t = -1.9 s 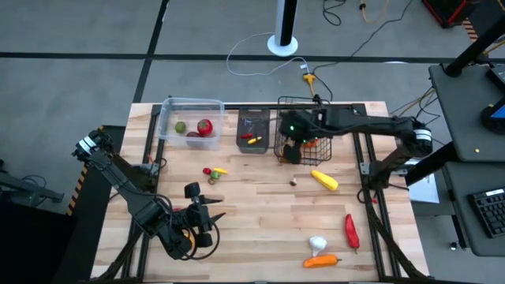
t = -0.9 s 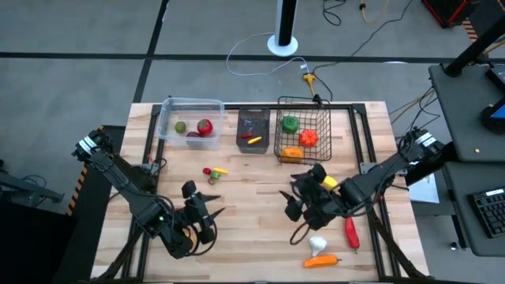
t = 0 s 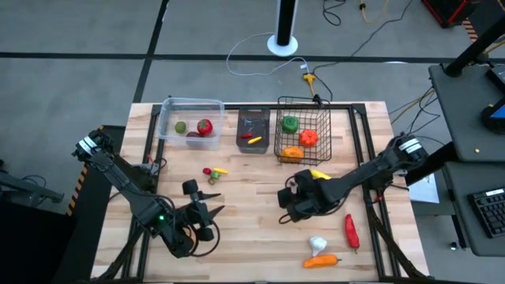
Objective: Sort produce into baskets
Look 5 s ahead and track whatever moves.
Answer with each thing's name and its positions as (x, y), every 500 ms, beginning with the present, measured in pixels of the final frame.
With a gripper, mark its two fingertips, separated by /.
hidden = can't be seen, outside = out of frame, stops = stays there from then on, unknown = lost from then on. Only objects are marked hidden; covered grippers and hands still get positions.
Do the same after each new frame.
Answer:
robot's left gripper: (221, 195)/(224, 205) (223, 188)/(226, 198) (223, 188)/(226, 198) (223, 189)/(226, 198) (223, 189)/(226, 198) (223, 189)/(226, 198) (223, 195)/(226, 205) (213, 208)/(216, 218) stops
robot's right gripper: (285, 190)/(298, 186) (289, 184)/(302, 180) (289, 182)/(300, 179) (288, 183)/(298, 181) (289, 183)/(297, 181) (291, 183)/(294, 182) (270, 186)/(272, 184) (255, 148)/(258, 146) (255, 128)/(259, 125) (253, 131)/(259, 126) (258, 166)/(261, 157)

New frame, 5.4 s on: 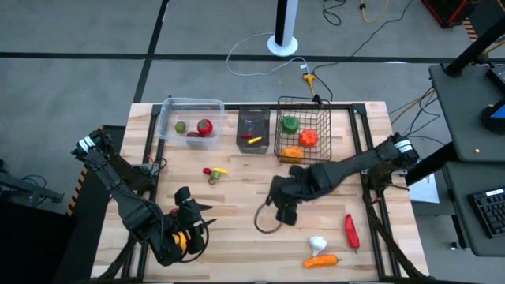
large red chili pepper: (352, 232) (352, 232) (352, 232) (352, 232) (352, 232) (352, 232) (352, 232) (352, 232) (326, 202) (294, 165) hidden
robot's right gripper: (281, 203)/(284, 194) (300, 210)/(304, 199) (315, 226)/(322, 214) (334, 223)/(344, 212) (346, 231)/(359, 226) (346, 235)/(358, 230) (345, 238)/(356, 232) (349, 236)/(353, 233) (326, 222)/(331, 219) (293, 171)/(296, 167) (301, 123)/(305, 119)

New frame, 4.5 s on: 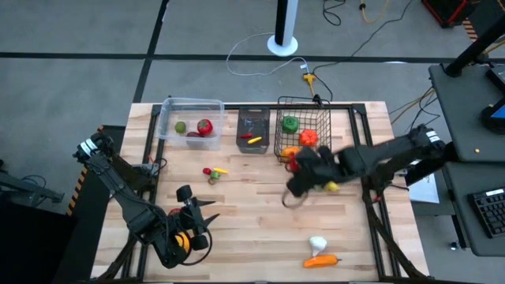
large red chili pepper: (294, 165) hidden (310, 125) (310, 125) hidden hidden (309, 124) stops
robot's left gripper: (216, 203)/(219, 213) (216, 203)/(219, 213) (216, 203)/(219, 213) (216, 203)/(219, 213) (216, 203)/(219, 213) (216, 203)/(219, 213) (216, 204)/(219, 214) (215, 212)/(217, 222) (204, 230)/(205, 240) (182, 241)/(184, 251) (182, 243)/(181, 253)
robot's right gripper: (293, 171)/(296, 167) (301, 123)/(305, 119) (303, 116)/(307, 112) (305, 123)/(309, 119) (304, 126)/(308, 122) (304, 126)/(310, 121) (301, 128)/(309, 122) (292, 150)/(298, 142) (287, 167)/(293, 158) (280, 183)/(284, 173) (276, 189)/(280, 179)

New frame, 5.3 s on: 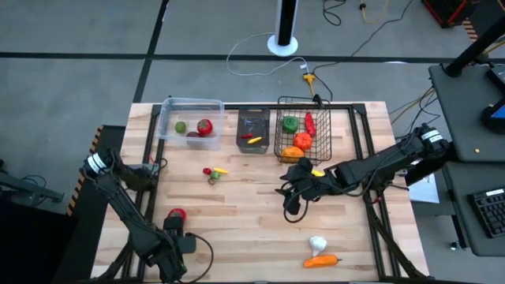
yellow lemon: hidden (182, 241) (183, 241) (186, 243) (198, 231) (206, 178) (198, 138) hidden hidden hidden hidden
robot's left gripper: (181, 242)/(180, 255) (181, 235)/(180, 251) (184, 234)/(183, 250) (184, 236)/(183, 248) (200, 228)/(200, 242) (208, 167)/(213, 180) (188, 127)/(196, 136) (179, 116)/(187, 124) stops

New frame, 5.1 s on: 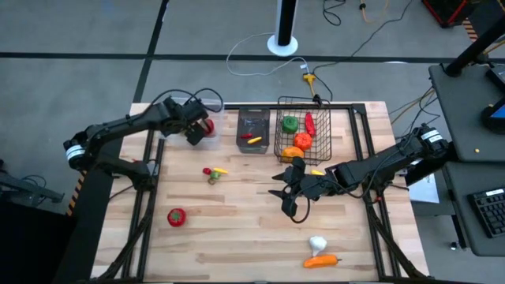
robot's left gripper: (181, 114)/(191, 125) (194, 129)/(203, 141) (202, 164)/(210, 178) (204, 177)/(212, 191) (205, 177)/(212, 192) (205, 176)/(213, 191) stops
robot's right gripper: (269, 190)/(272, 179) (269, 190)/(272, 179) (270, 197)/(273, 186) (279, 209)/(283, 200) (297, 229)/(303, 219) (315, 249)/(326, 239) (313, 248)/(328, 239) (309, 250)/(326, 242) (311, 247)/(327, 240) (309, 246)/(325, 239) (309, 245)/(322, 240)

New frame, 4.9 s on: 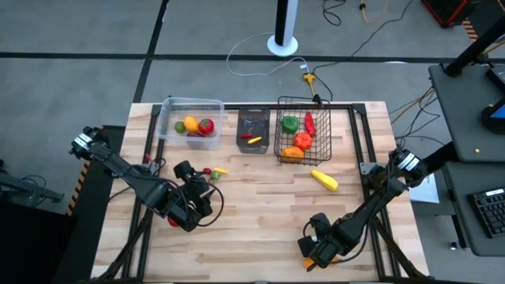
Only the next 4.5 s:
white garlic bulb: (317, 243) (298, 223) (279, 204) (267, 183) (281, 158) (295, 133) (303, 119) (303, 120) (304, 121) hidden
robot's left gripper: (207, 173)/(215, 188) (208, 173)/(215, 187) (212, 175)/(219, 190) (211, 181)/(219, 195) (210, 190)/(218, 205) (210, 197)/(218, 211) (211, 196)/(219, 211) (211, 196)/(219, 211) (211, 196)/(219, 211) (215, 194)/(223, 209)
robot's right gripper: (310, 245)/(323, 240) (304, 243)/(315, 237) (279, 218)/(289, 210) (259, 181)/(267, 168) (295, 125)/(307, 116) (303, 116)/(313, 108) (299, 116)/(310, 109) (298, 119)/(309, 110) (290, 118)/(302, 109) (279, 161)/(285, 146)

